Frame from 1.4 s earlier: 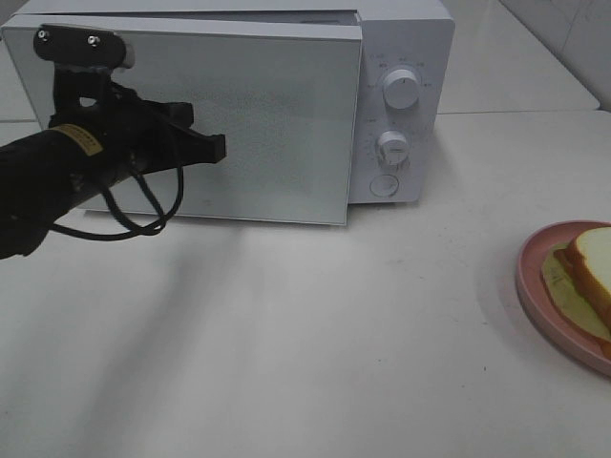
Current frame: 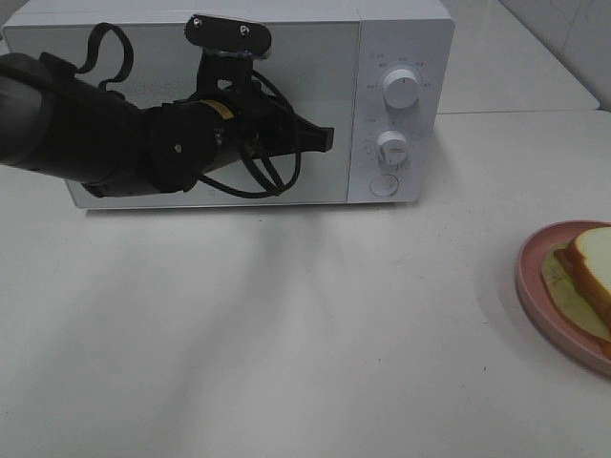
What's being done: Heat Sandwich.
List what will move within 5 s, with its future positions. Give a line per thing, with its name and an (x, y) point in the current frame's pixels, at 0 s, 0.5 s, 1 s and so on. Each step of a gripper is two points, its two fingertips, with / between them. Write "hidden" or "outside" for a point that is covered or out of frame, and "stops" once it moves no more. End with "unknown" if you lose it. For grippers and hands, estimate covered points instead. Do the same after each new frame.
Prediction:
black robot gripper: (331, 144)/(331, 134) (285, 168)/(288, 156) (239, 191)/(244, 178) (167, 211)/(176, 197) (65, 216)/(75, 200) outside outside outside outside outside outside

